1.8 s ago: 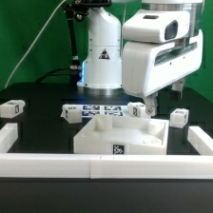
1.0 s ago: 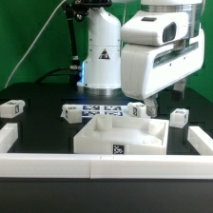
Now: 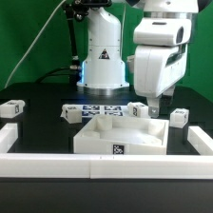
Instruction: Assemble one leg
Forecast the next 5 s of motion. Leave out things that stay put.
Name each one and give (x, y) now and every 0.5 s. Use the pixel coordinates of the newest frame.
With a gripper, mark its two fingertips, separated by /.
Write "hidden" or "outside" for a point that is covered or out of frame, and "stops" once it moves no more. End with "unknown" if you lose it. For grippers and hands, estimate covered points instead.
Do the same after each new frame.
white square tabletop: (124, 136) (124, 136) (124, 136) (124, 136) (124, 136) (124, 136) (123, 134) (124, 134) (127, 135) (132, 137) (144, 140)
gripper: (155, 115)/(165, 106) (157, 118)/(165, 109) (152, 116)/(158, 110) (150, 118)/(154, 111) (139, 125)/(144, 117) (142, 131)/(146, 123) (144, 128)/(145, 126) (144, 127)/(144, 127) (145, 128)/(145, 127) (145, 129)/(145, 128) (151, 130)/(151, 129)

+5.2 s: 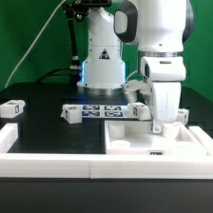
white square tabletop: (151, 141) (156, 143) (158, 143) stops
gripper: (155, 132)/(155, 131) (161, 134)/(161, 133) (162, 137)/(158, 130) (163, 139)/(157, 129) (164, 118)/(160, 111) (161, 111)/(163, 105) (151, 111)/(169, 106) (150, 112)/(177, 109) (156, 111)/(187, 110) (160, 111)/(188, 112) (159, 111)/(188, 112)

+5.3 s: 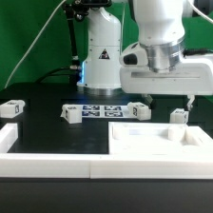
white table leg with tags: (180, 118) (180, 118) (180, 118) (179, 118) (179, 118) (179, 117) (175, 103) (174, 101) (167, 101) (167, 104) (166, 98)
gripper: (156, 109)/(185, 111) (158, 108)/(187, 110) (163, 113)/(192, 115) (165, 117)/(194, 120) (173, 118)/(185, 120) (173, 118)/(185, 120) (168, 100)/(181, 100) (168, 98)/(182, 98) (158, 97)/(172, 97) (162, 96)/(176, 95) (158, 85)/(173, 84)

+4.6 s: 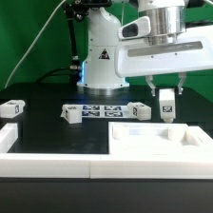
white table leg with tags: (167, 105) (165, 97) (171, 97) (174, 96) (182, 98) (189, 102) (194, 109) (194, 119) (196, 127) (197, 130) (196, 129)
gripper: (160, 96)/(175, 95) (158, 86)/(173, 84) (162, 87)/(177, 86) (167, 81)/(182, 80) (173, 82)/(189, 81) (180, 86)/(197, 85) (185, 92)/(202, 91) (185, 102)/(202, 101) (187, 110)/(204, 108) (188, 114)/(205, 113) (177, 116)/outside

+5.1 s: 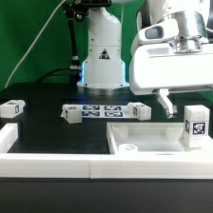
gripper: (177, 116)/outside (177, 117)/outside (177, 117)/outside (175, 119)/outside (185, 119)/(203, 117) (187, 119)/(205, 117) (187, 118)/(204, 120) (191, 118)/(200, 121) (187, 117)/(203, 122) (181, 114)/outside (175, 123)/outside

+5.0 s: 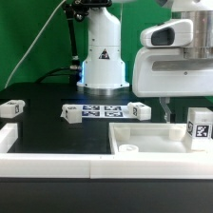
white table leg with tags: (199, 132) (194, 131) (193, 131) (194, 132) (197, 133) stops
gripper: (175, 123)/outside (181, 126)/(205, 125) (184, 126)/(202, 126) (185, 127)/(201, 128) (192, 126)/(200, 129) (193, 125)/(199, 130) (184, 123)/(211, 129) (177, 124)/outside (175, 124)/outside (187, 125)/(206, 126) (191, 124)/(209, 128)

